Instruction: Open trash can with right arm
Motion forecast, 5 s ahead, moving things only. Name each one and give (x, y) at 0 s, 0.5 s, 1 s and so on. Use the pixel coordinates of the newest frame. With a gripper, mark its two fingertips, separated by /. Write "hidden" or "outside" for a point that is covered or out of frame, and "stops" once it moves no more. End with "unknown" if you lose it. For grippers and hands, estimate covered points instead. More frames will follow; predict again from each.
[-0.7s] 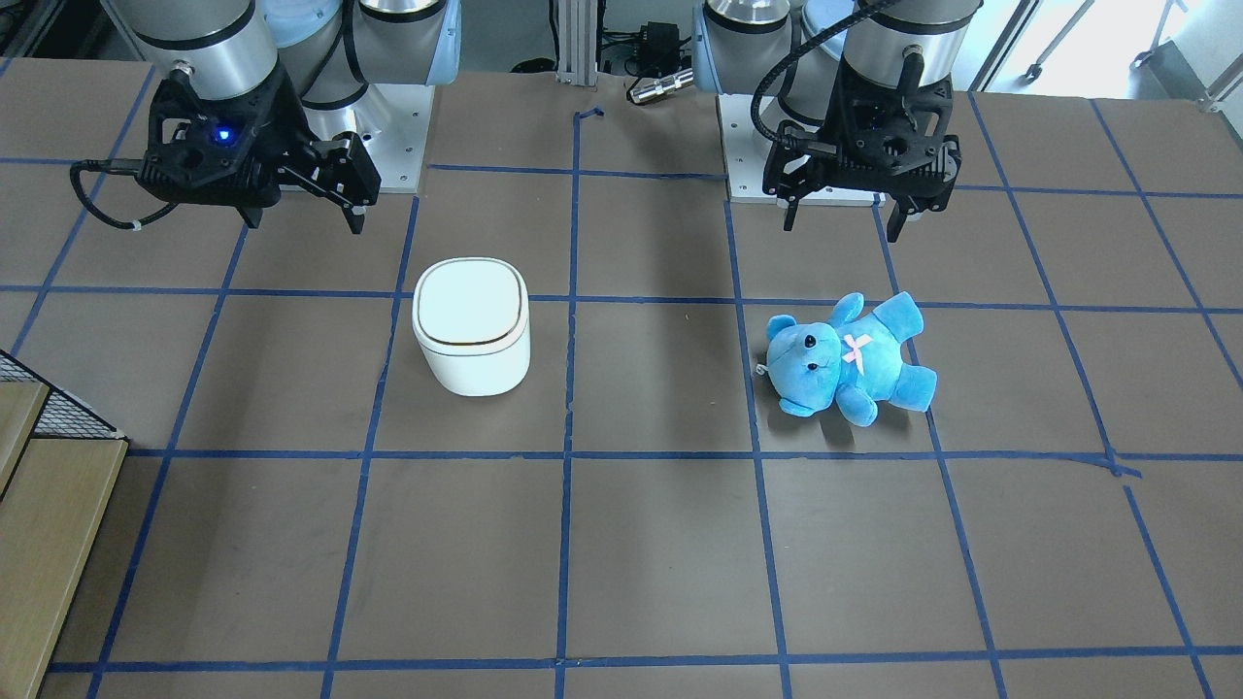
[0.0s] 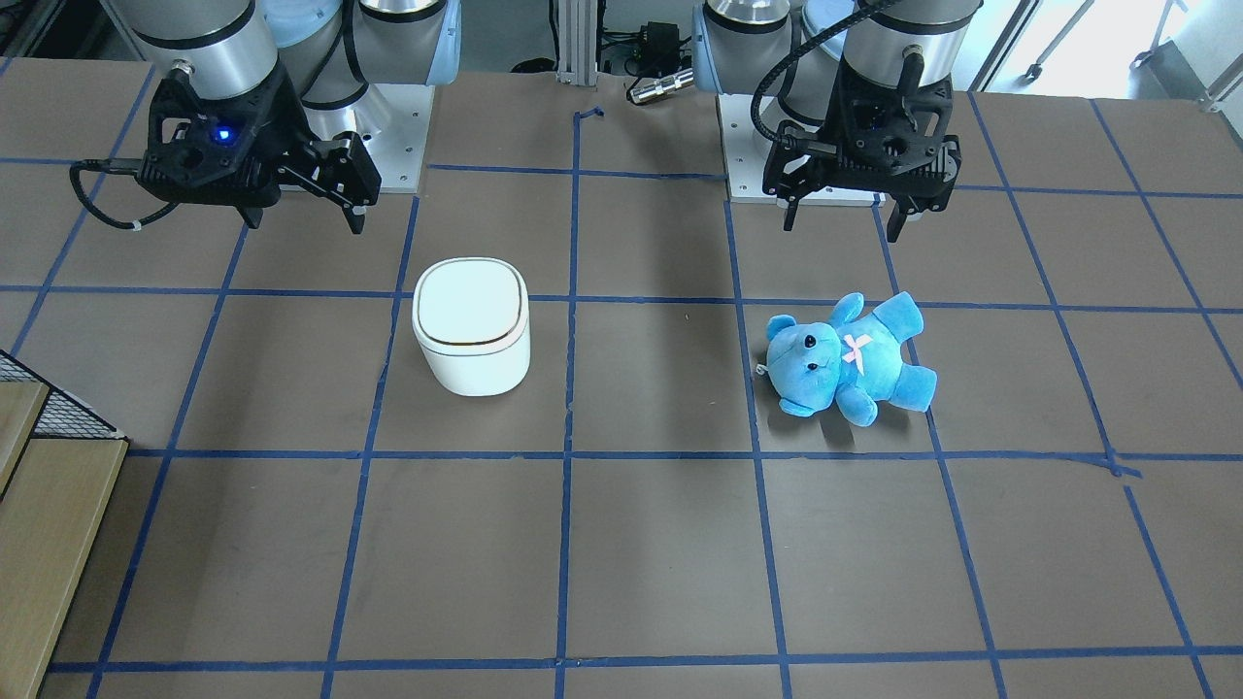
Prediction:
robot's right gripper: (354, 227)/(260, 220) (354, 227)/(260, 220) (354, 227)/(261, 216) (356, 227)/(264, 215) (348, 232)/(288, 224) (331, 230)/(331, 230) (364, 239)/(363, 239) (395, 273)/(394, 273) (413, 297)/(413, 297) (418, 302)/(418, 302) (422, 304)/(421, 304)

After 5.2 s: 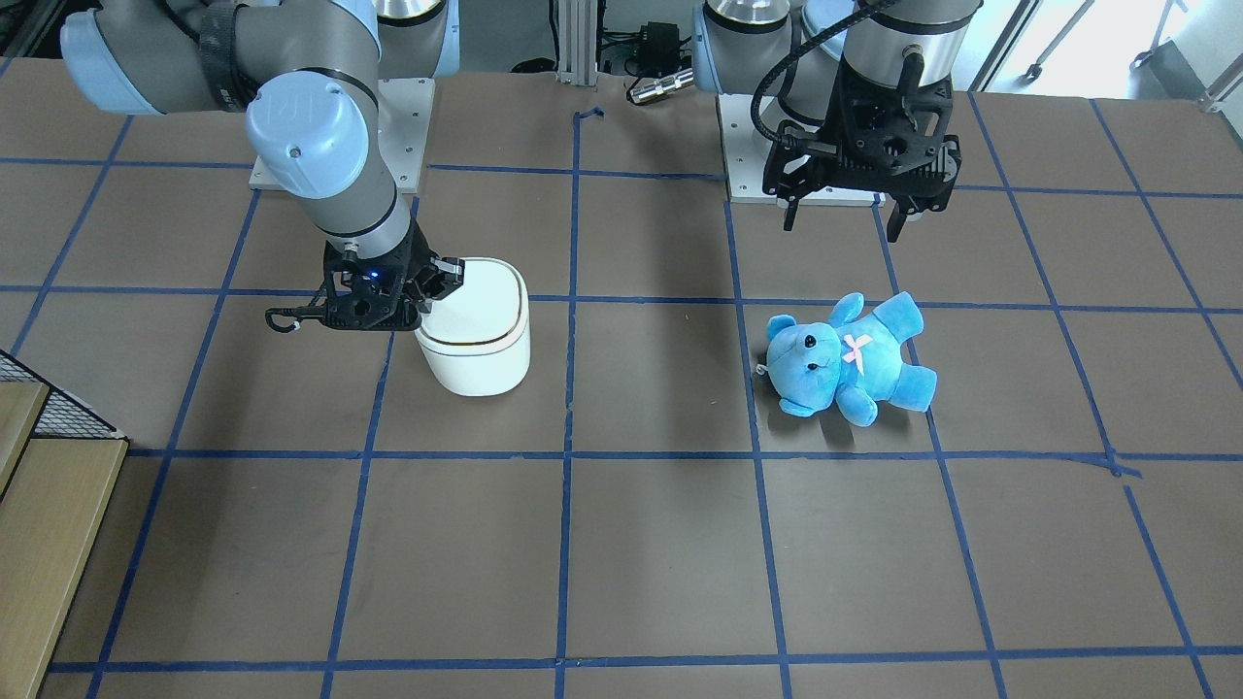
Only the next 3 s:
white trash can lid: (470, 299) (470, 299) (471, 297) (472, 293) (473, 289) (481, 282) (489, 276)
robot's right gripper: (422, 304)/(422, 304) (423, 306)/(423, 306) (423, 306)/(423, 306) (420, 305)/(420, 305) (405, 297)/(400, 297) (394, 278)/(312, 272) (343, 248)/(250, 235)

